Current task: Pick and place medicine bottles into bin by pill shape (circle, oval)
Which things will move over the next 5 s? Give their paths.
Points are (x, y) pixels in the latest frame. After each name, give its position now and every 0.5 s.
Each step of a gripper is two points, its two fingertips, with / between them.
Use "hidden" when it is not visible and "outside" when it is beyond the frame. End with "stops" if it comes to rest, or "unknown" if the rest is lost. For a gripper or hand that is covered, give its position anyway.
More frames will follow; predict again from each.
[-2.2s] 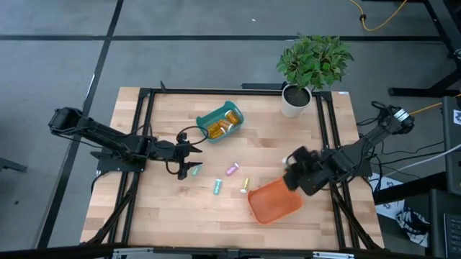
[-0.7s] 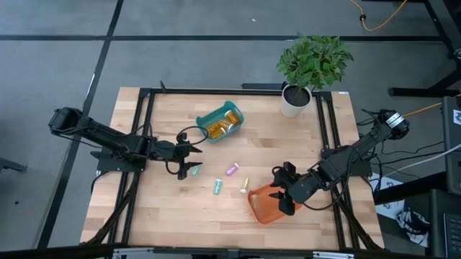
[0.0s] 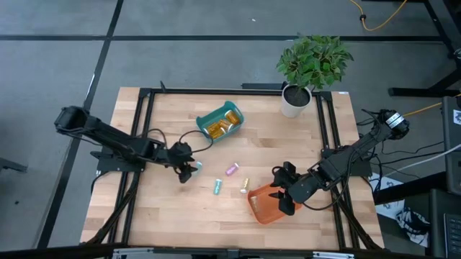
mint green medicine bottle: (197, 168) hidden hidden hidden (223, 169) (244, 174) (260, 186) (269, 197) (278, 202) stops
robot's left gripper: (194, 161)/(197, 169) (195, 164)/(198, 172) (194, 165)/(196, 175) (195, 167)/(196, 171) (220, 169)/(220, 171) (244, 174)/(244, 176) (259, 180)/(258, 185) (261, 185)/(258, 196) (242, 165)/(243, 175) (205, 156)/(205, 166) (195, 155)/(194, 165)
robot's right gripper: (269, 195)/(270, 187) (269, 195)/(270, 187) (269, 195)/(270, 187) (269, 195)/(270, 187) (265, 187)/(267, 178) (262, 161)/(265, 151) (262, 164)/(266, 154) (262, 165)/(265, 155) (264, 182)/(265, 171) (266, 180)/(268, 170) (256, 169)/(259, 159)

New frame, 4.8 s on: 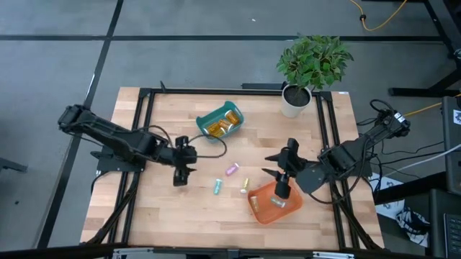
robot's left gripper: (196, 159)/(195, 168) (195, 154)/(194, 164) (192, 148)/(191, 158) (191, 146)/(190, 157) (192, 149)/(191, 158) (187, 145)/(186, 155) stops
robot's right gripper: (262, 169)/(265, 159) (242, 174)/(244, 165) (231, 172)/(232, 163) (230, 164)/(232, 156) (230, 164)/(232, 156) (231, 164)/(233, 157) (231, 165)/(233, 157) (235, 169)/(234, 161) (232, 173)/(231, 166) (232, 174)/(231, 167) (230, 169)/(230, 165)

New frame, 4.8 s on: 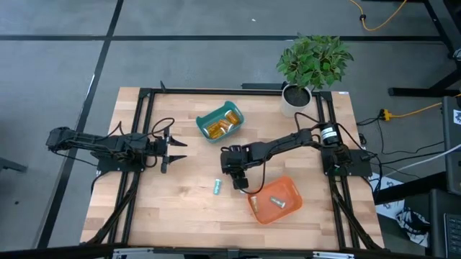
robot's right gripper: (231, 173)/(230, 167) (233, 158)/(234, 154) (262, 182)/(263, 177) (267, 198)/(267, 190) (262, 199)/(262, 187) (228, 196)/(225, 185) (222, 192)/(217, 182) (219, 189)/(214, 181) stops

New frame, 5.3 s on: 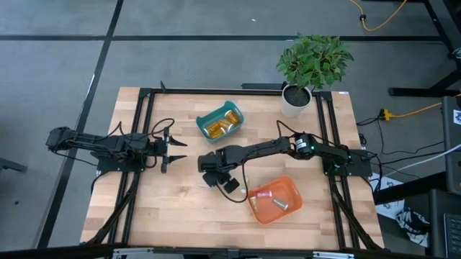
turquoise medicine bottle: (215, 182) (230, 178) (251, 188) (258, 189) hidden hidden hidden hidden hidden (274, 191) (274, 191)
robot's right gripper: (218, 180)/(215, 176) (245, 175)/(242, 170) (259, 190)/(256, 184) (273, 190)/(269, 184) (289, 190)/(288, 183) (287, 198)/(288, 190) (281, 201)/(282, 193) (273, 192)/(274, 182) (254, 179)/(254, 169) (250, 179)/(247, 170) (249, 182)/(244, 174)

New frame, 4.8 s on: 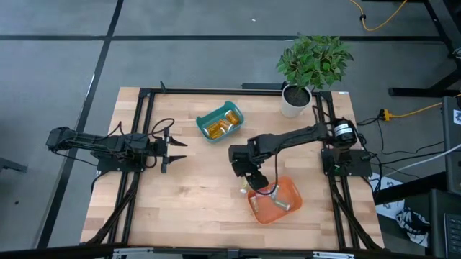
robot's right gripper: (249, 181)/(245, 173) (247, 182)/(243, 174) (250, 181)/(245, 174) (250, 182)/(245, 175) (249, 182)/(243, 175) (247, 182)/(241, 175) (238, 182)/(234, 175) (225, 178)/(227, 170) (232, 182)/(236, 174) (233, 184)/(237, 176) (238, 186)/(243, 179)

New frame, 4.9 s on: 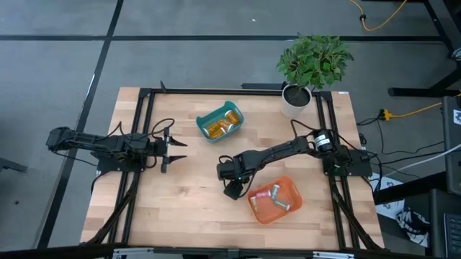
robot's right gripper: (236, 187)/(240, 179) (239, 185)/(244, 178) (241, 181)/(243, 177) (240, 166)/(242, 161) (253, 195)/(254, 188) (269, 197)/(270, 191) (266, 200)/(268, 194) (265, 200)/(267, 194) (260, 201)/(261, 194) (258, 203)/(259, 196) (258, 184)/(258, 177)

